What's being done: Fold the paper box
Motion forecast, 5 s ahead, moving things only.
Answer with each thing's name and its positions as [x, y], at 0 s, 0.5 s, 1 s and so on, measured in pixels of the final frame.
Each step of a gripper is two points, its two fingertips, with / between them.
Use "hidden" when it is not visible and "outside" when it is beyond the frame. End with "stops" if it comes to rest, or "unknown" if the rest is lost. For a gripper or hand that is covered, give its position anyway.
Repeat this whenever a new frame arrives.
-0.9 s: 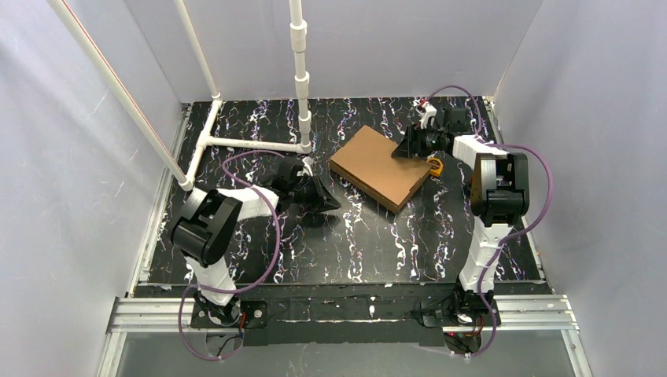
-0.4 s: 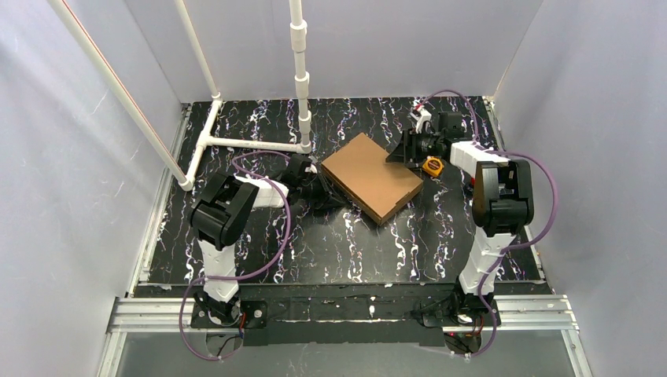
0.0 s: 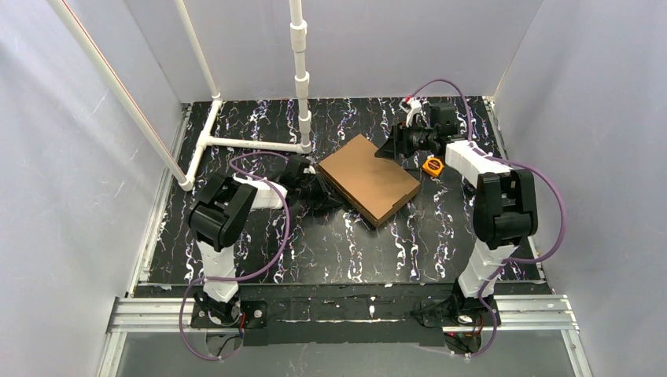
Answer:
brown cardboard box: [369, 180] [370, 180] [371, 180] [371, 180] [369, 179] [368, 177] [367, 176] [368, 173] [384, 162] [364, 178] [359, 196]
robot's left gripper: [342, 203]/[342, 202] [336, 201]/[344, 195] [342, 195]/[350, 189] [345, 194]/[350, 190] [344, 193]/[346, 191] [341, 194]/[343, 193] [341, 194]/[343, 193] [329, 201]/[337, 196] [298, 186]/[308, 179] [288, 193]/[301, 186] [286, 197]/[301, 189]
robot's right gripper: [376, 153]/[387, 149] [381, 157]/[395, 154] [382, 163]/[393, 161] [383, 161]/[391, 159] [381, 157]/[389, 154] [382, 155]/[396, 147] [378, 169]/[390, 168] [382, 161]/[393, 157] [385, 164]/[399, 148] [372, 194]/[384, 168] [366, 214]/[373, 185]

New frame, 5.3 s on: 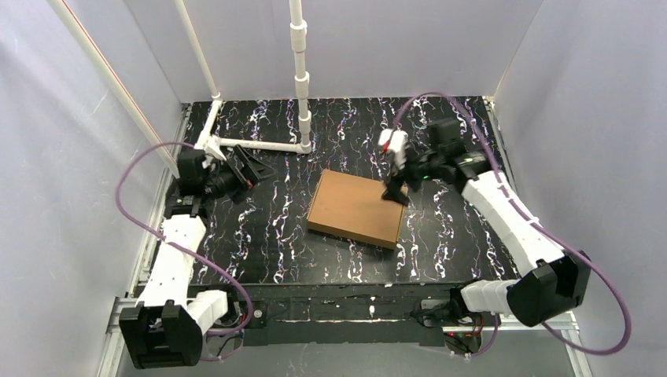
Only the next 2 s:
robot's left gripper: [260, 184]/[276, 172] [224, 160]/[252, 159] [230, 166]/[257, 166] [235, 170]/[260, 169] [236, 174]/[261, 174]
robot's right gripper: [381, 197]/[391, 170] [432, 141]/[461, 131] [448, 125]/[482, 119] [445, 129]/[477, 122] [446, 130]/[478, 124]

